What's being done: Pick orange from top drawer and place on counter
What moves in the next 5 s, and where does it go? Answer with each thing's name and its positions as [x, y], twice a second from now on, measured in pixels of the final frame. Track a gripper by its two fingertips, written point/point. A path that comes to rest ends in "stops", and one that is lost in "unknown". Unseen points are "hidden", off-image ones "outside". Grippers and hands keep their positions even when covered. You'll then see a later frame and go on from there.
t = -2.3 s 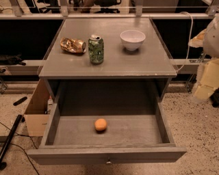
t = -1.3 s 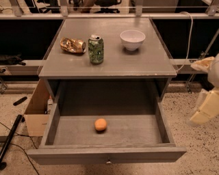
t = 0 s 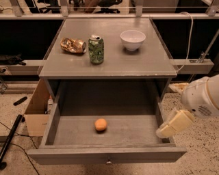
robot gripper: [159, 134]/[169, 86] [142, 141]/[151, 95] [126, 145]/[138, 101] [118, 141]/[132, 102] [117, 137]/[132, 102] [112, 136]/[127, 102] [108, 137]/[123, 105] [105, 138]/[119, 109] [99, 139]/[113, 110] [94, 138]/[107, 113] [94, 136]/[105, 114]

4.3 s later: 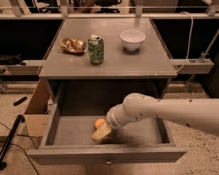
orange fruit: [101, 124] [101, 124] [101, 124] [101, 123] [101, 123] [103, 117] [119, 105] [135, 92] [134, 84] [138, 66] [138, 55]
robot gripper: [94, 138]/[107, 113] [94, 137]/[106, 114] [95, 133]/[103, 117] [97, 131]/[102, 119] [97, 130]/[102, 119] [99, 124]/[103, 113] [115, 111]/[119, 99] [129, 98]/[134, 85] [129, 91]/[133, 78] [133, 72]/[137, 61] [133, 60]/[137, 51]

